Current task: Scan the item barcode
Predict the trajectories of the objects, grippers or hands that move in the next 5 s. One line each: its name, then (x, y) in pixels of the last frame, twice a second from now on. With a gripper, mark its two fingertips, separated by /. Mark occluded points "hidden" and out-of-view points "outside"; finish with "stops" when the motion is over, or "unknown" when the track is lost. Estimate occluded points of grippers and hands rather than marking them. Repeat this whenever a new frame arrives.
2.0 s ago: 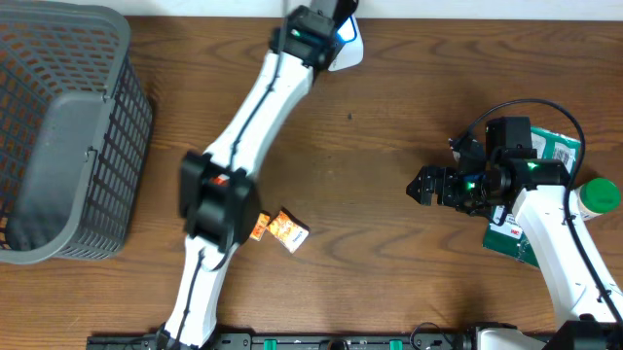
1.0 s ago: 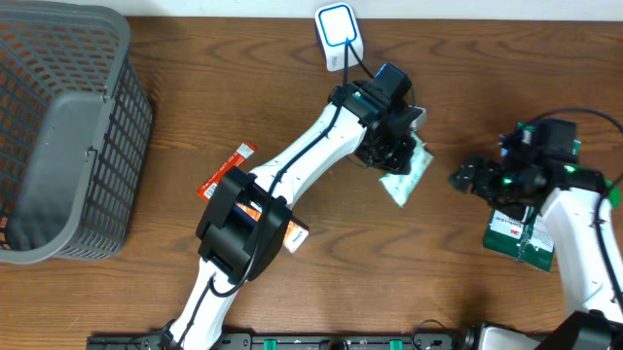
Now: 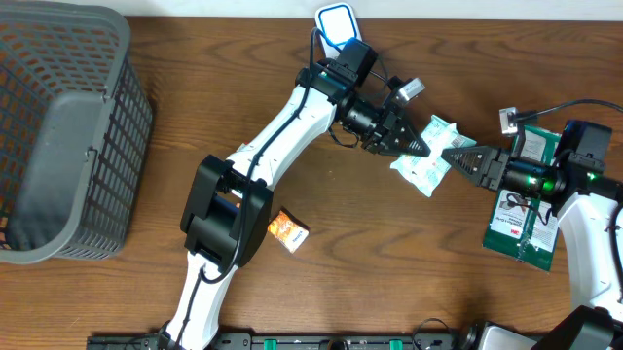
pale mint wipes pack: (432, 156) (452, 163) (514, 181) (532, 193) stops
robot's left gripper: (428, 155)/(430, 154) (390, 142)/(412, 143) (350, 147)/(376, 149) (343, 142)/(370, 145) (253, 124)/(291, 128) (144, 132)/(184, 123) (142, 123)/(179, 108) (144, 124)/(189, 105) stops
robot's right gripper: (444, 153)/(449, 153) (466, 159)/(468, 159) (532, 167)/(541, 174) (509, 153)/(546, 180) (395, 156)/(425, 156) (289, 240)/(317, 213) (271, 234)/(296, 209) (265, 248)/(283, 227) (270, 247)/(277, 238) (283, 243)/(289, 232) (280, 243)/(287, 232)

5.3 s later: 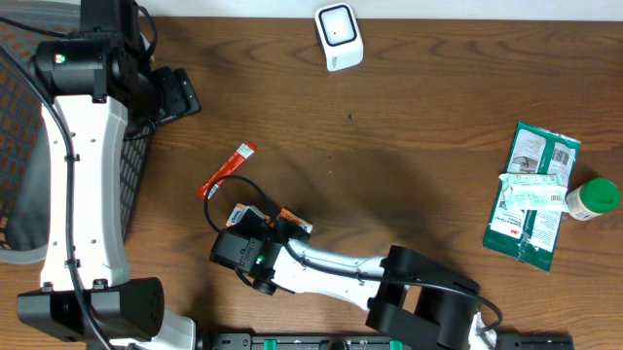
small orange tissue pack: (293, 225) hidden (371, 172) (371, 179) (371, 186) (371, 185) stops
robot's right gripper: (285, 240)/(292, 230) (299, 223)/(300, 222) (352, 172)/(354, 172) (366, 185)/(368, 185) (356, 185)/(377, 187) (359, 184)/(377, 185) (356, 182)/(388, 184) (367, 170)/(407, 171) (267, 202)/(297, 178) (243, 238)/(258, 217) (264, 199)/(277, 189)

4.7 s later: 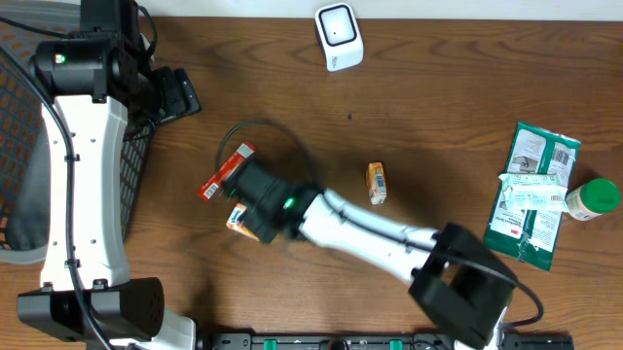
small orange tissue pack: (248, 222) (248, 222) (248, 222) (249, 222) (253, 221) hidden (326, 165) (327, 168) stops
robot's right gripper: (250, 224)/(266, 205) (258, 209)/(269, 199) (252, 220)/(260, 211) (251, 222)/(258, 215) (263, 217)/(263, 217) (307, 170)/(307, 170) (326, 169)/(326, 169) (328, 178)/(328, 178) (321, 190)/(331, 178) (319, 188)/(330, 176) (312, 181)/(327, 168)

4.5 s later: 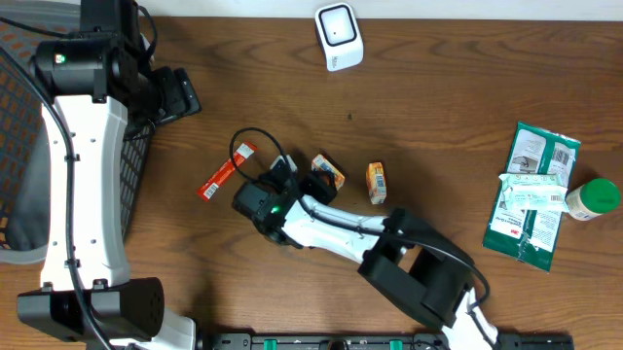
robot's right gripper: (319, 188)/(330, 176) (312, 181)/(327, 168) (244, 191)/(261, 179) (240, 192)/(269, 178) (245, 195)/(269, 184) (258, 195)/(279, 183) (383, 152)/(383, 152) (415, 157)/(415, 157) (402, 172)/(402, 172) (392, 178)/(392, 178) (387, 189)/(387, 189)

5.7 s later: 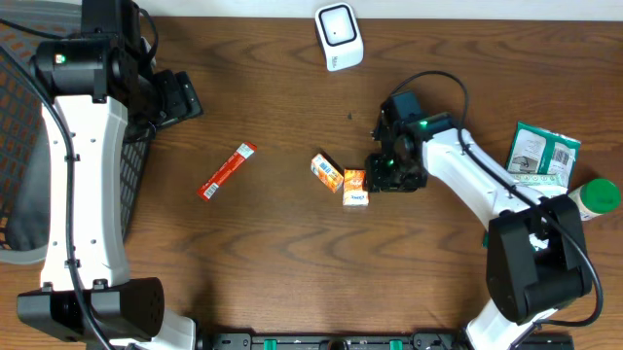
small orange tissue pack: (355, 188) (355, 188) (355, 188) (361, 184) (421, 157) hidden hidden (342, 12) (343, 17) (347, 24) (351, 30)
robot's right gripper: (364, 188)/(385, 188) (361, 185)/(374, 187) (361, 190)/(369, 191) (368, 186)/(368, 186) (426, 162)/(426, 162) (476, 76)/(476, 76) (385, 12)/(385, 12) (339, 6)/(339, 6) (347, 20)/(347, 20) (341, 25)/(341, 25) (351, 27)/(351, 27)

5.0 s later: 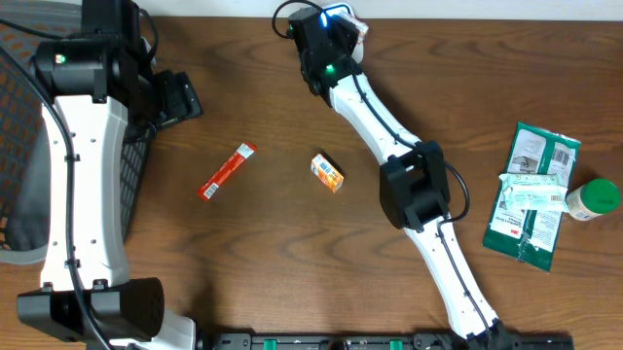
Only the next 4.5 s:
small orange tissue pack: (351, 30) (350, 23) (392, 66) (445, 113) (502, 165) (538, 177) (527, 170) (517, 156) (512, 143) (512, 143)
robot's right gripper: (351, 27)/(351, 27) (350, 24)/(350, 24) (373, 28)/(373, 28) (452, 107)/(452, 107) (516, 166)/(516, 166) (511, 167)/(558, 182) (497, 153)/(536, 172) (500, 156)/(541, 179) (416, 134)/(436, 143) (312, 171)/(334, 158)

